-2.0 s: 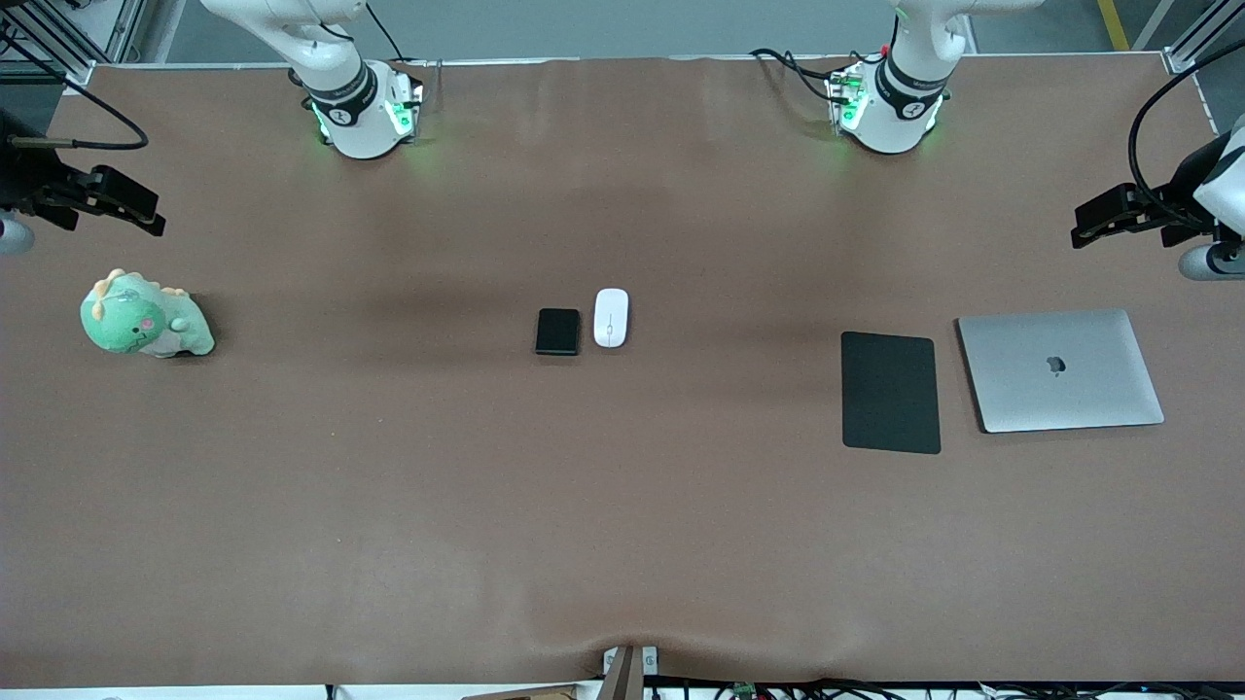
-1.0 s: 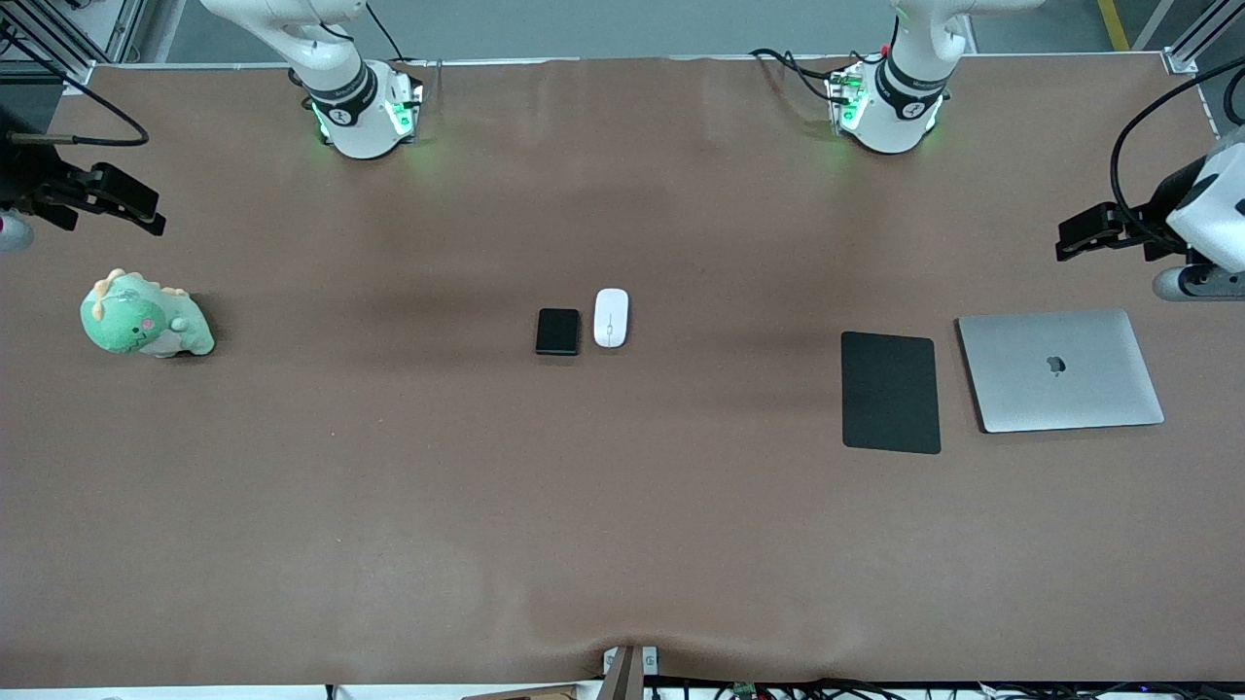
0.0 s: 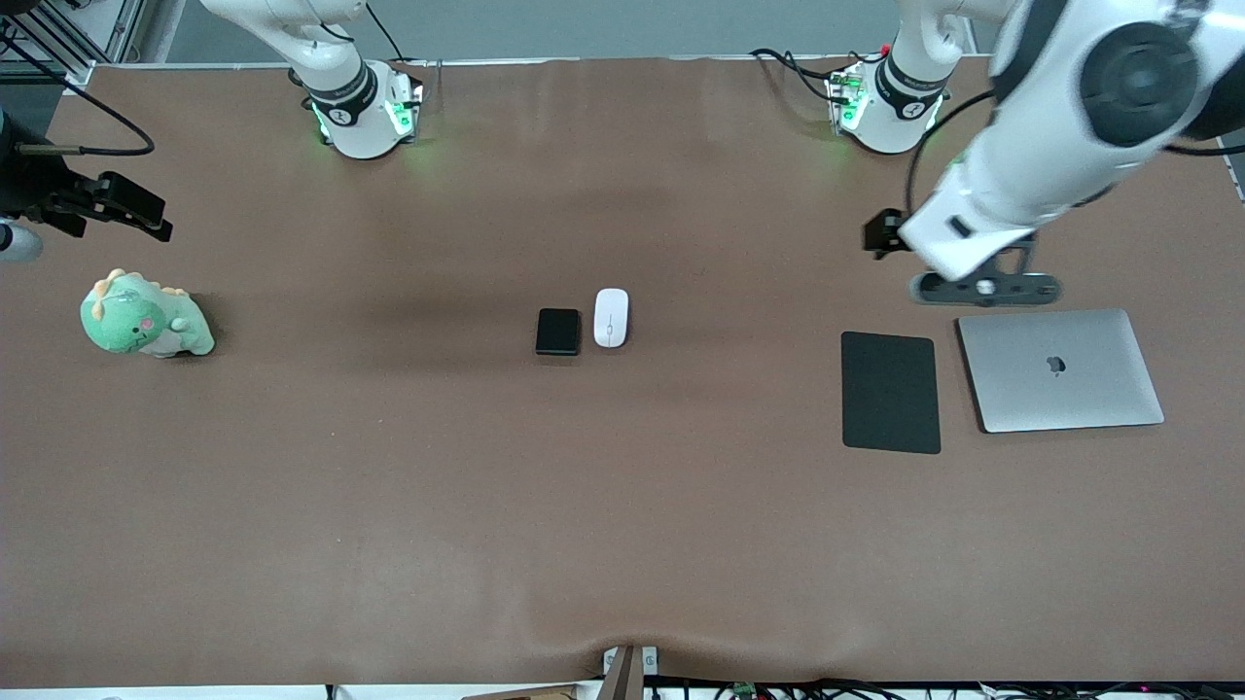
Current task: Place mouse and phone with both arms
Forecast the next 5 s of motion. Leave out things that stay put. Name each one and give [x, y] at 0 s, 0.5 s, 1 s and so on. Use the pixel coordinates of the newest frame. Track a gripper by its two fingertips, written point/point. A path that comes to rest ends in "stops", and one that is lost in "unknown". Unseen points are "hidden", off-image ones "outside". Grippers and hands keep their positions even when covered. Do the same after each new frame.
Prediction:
white computer mouse: [611, 317] [611, 317] [611, 317] [611, 317] [611, 317] [611, 317] [611, 318] [612, 320] [630, 330] [666, 347] hidden
robot's left gripper: [878, 253]/[954, 254] [749, 269]/[817, 271] [638, 282]/[696, 284] [606, 306]/[658, 310] [598, 305]/[649, 311] [596, 308]/[645, 314] [594, 310]/[642, 315] [595, 315]/[635, 318] [596, 321]/[628, 323] [616, 337]/[651, 333] [723, 381]/[759, 370]
robot's right gripper: [88, 231]/[168, 234] [89, 231]/[169, 234] [99, 238]/[176, 241] [99, 247]/[176, 249] [106, 252]/[182, 255] [111, 259]/[186, 262] [127, 279]/[200, 281] [177, 317]/[246, 317] [183, 321]/[252, 321] [193, 322]/[261, 321] [244, 326]/[309, 320]

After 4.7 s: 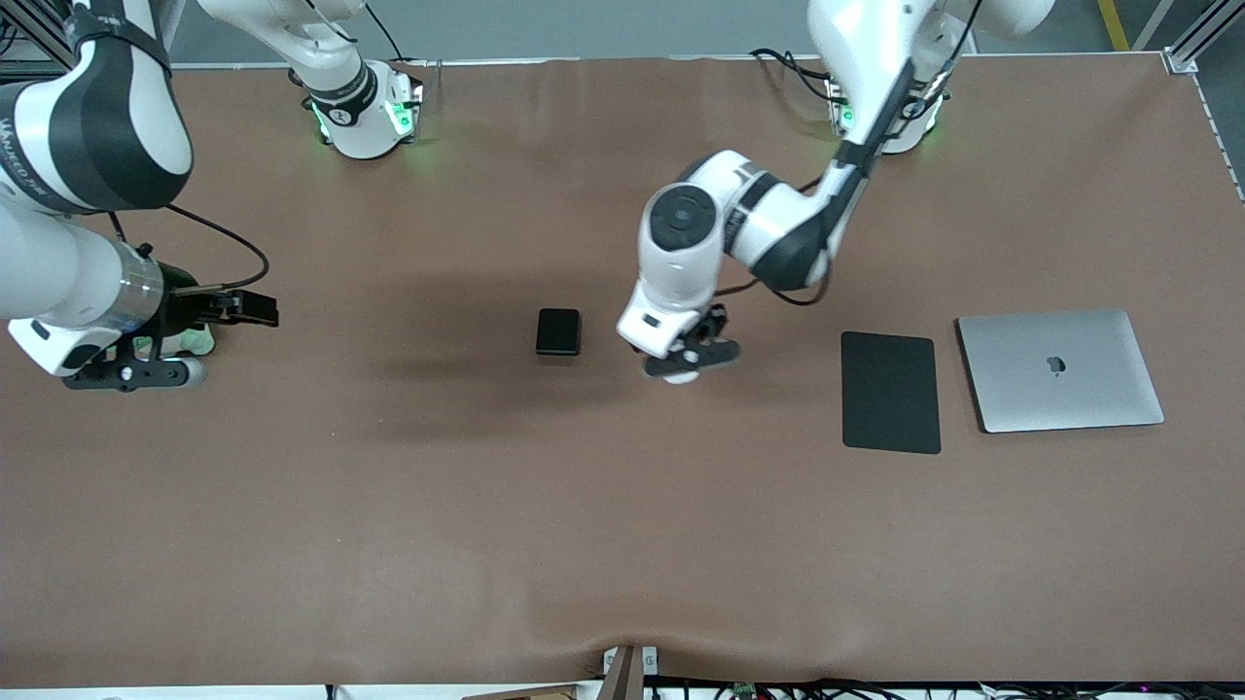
white computer mouse: [679, 354] hidden hidden hidden [897, 391] [901, 396] [906, 403] [901, 406] [896, 400] stops
small black phone: [558, 331] [558, 331] [558, 331] [558, 331] [558, 331] [558, 331] [558, 331] [558, 331] [558, 332] [551, 338] [506, 351]
robot's left gripper: [651, 350]/[686, 343] [754, 391]/[791, 379] [814, 372]/[853, 366] [871, 373]/[911, 373] [876, 389]/[913, 391] [897, 395]/[934, 399] [891, 402]/[926, 407] [887, 403]/[921, 407] [879, 397]/[913, 401] [873, 393]/[918, 398] [884, 397]/[939, 402]
robot's right gripper: [206, 322]/[274, 319] [263, 331]/[327, 324] [349, 330]/[413, 330] [398, 329]/[460, 326] [479, 337]/[536, 337] [516, 342]/[568, 340] [527, 333]/[576, 330] [533, 325]/[581, 325] [538, 325]/[586, 326] [537, 330]/[576, 334] [487, 343]/[527, 350]

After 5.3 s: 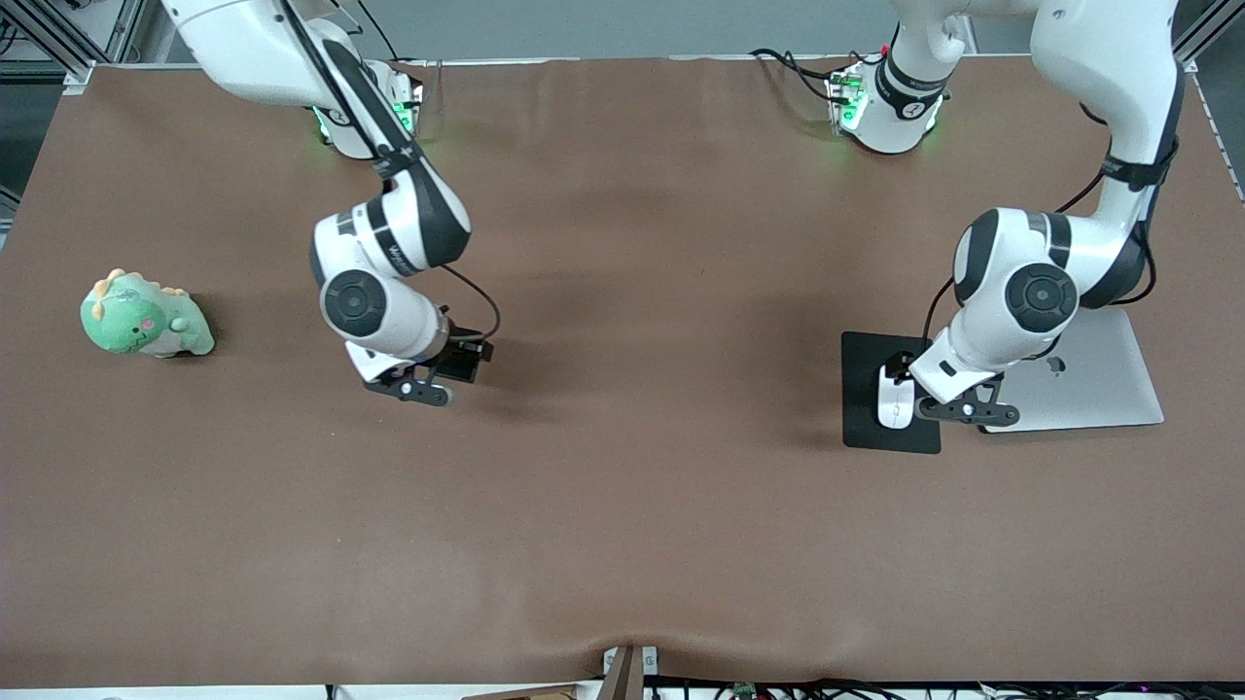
small black phone: [457, 356] [375, 354] [326, 346] [284, 344] [296, 344] stops
robot's left gripper: [899, 381]/[956, 386] [934, 355]/[998, 358] [1010, 297]/[1084, 295] [1087, 248]/[1173, 246] [1091, 214]/[1182, 213] [1095, 204]/[1184, 202] [1074, 233]/[1158, 232] [1065, 218]/[1151, 220] [1065, 231]/[1151, 233] [1054, 241]/[1139, 242] [1055, 237]/[1140, 237]
robot's right gripper: [439, 344]/[480, 353] [356, 344]/[397, 349] [306, 341]/[346, 343] [266, 342]/[305, 341] [284, 341]/[322, 340] [279, 341]/[324, 340] [245, 347]/[294, 344] [214, 350]/[270, 342] [174, 355]/[236, 345] [115, 352]/[187, 339] [76, 308]/[157, 290]

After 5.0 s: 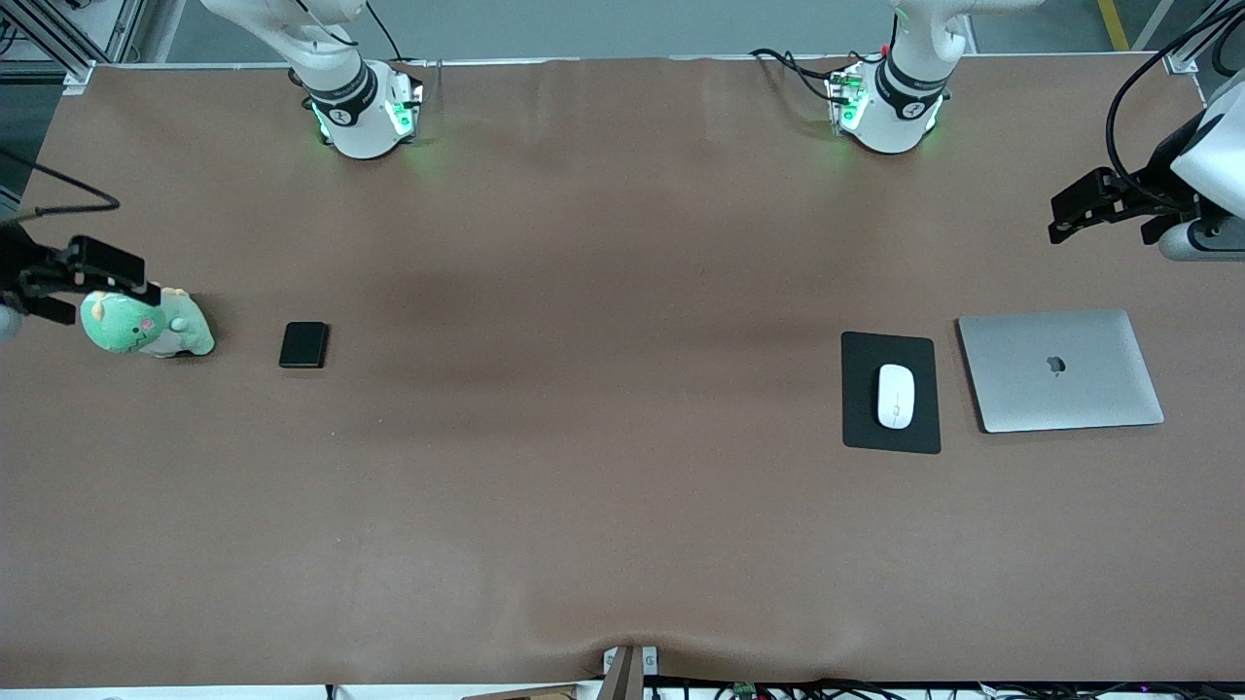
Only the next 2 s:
robot's right gripper: [79, 315]/[158, 297] [42, 235]/[129, 220] [58, 226]/[142, 212] [62, 219]/[145, 205] [53, 214]/[137, 201]

